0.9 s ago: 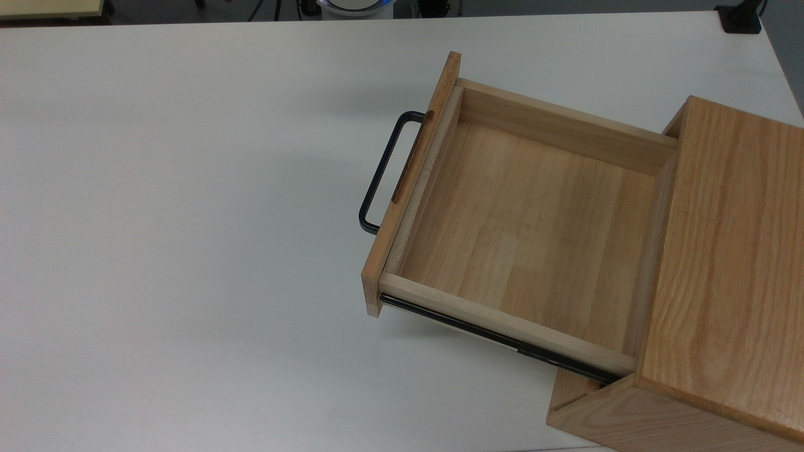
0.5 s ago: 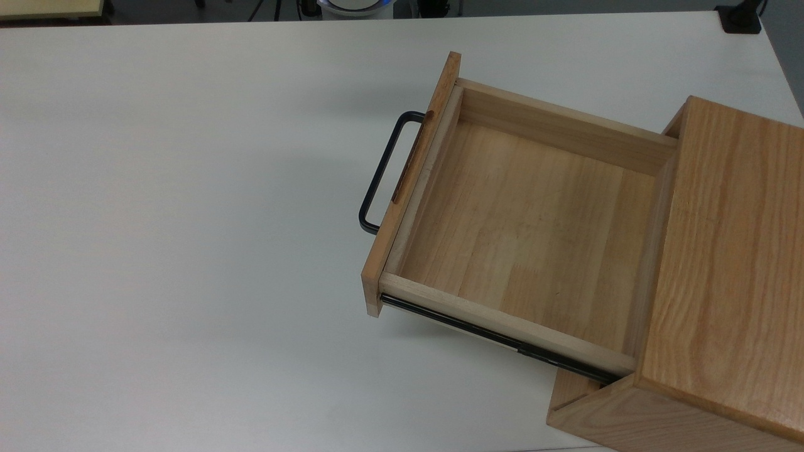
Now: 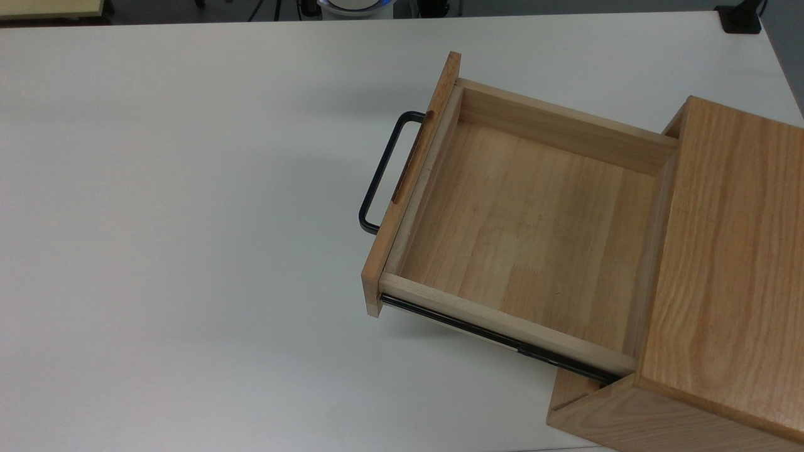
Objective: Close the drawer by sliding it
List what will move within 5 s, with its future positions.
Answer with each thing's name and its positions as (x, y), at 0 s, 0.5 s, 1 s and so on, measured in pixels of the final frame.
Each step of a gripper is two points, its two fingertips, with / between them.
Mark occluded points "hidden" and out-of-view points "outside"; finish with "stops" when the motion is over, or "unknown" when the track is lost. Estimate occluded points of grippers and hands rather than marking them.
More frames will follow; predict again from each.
wooden drawer with black handle: (523, 217) (523, 217) (523, 217) (523, 217) (523, 217) (529, 219) (566, 231) (621, 250) (673, 267) (716, 281) (750, 292)
gripper: outside/(311, 7) (236, 1)/(312, 8) (232, 40)/(306, 35) (262, 113)/(300, 118) (335, 177)/(335, 177) (363, 188)/(364, 188) (408, 192)/(409, 192) (461, 208)/(461, 208) (506, 224)/(506, 224) (550, 237)/(551, 237) (586, 249)/(586, 249)

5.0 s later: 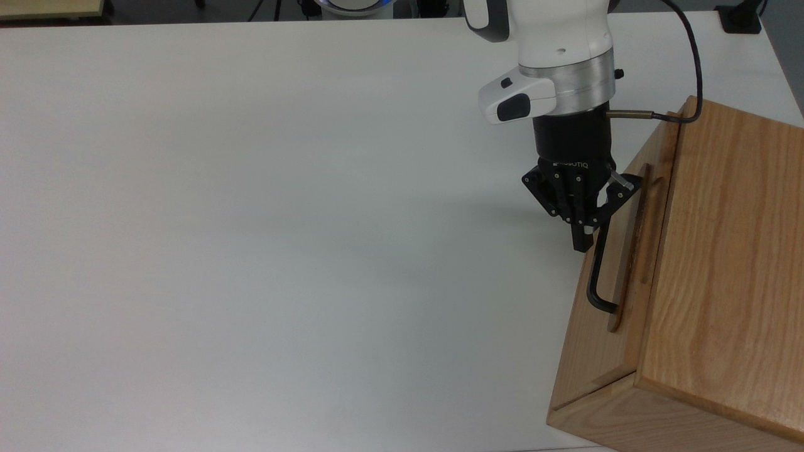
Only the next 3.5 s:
gripper: (586, 249)/(586, 250) (596, 258)/(596, 258) (555, 255)/(555, 255) (412, 167)/(412, 167) (308, 67)/(308, 67) (301, 42)/(301, 42) (279, 43)/(320, 46) (260, 35)/(331, 41)

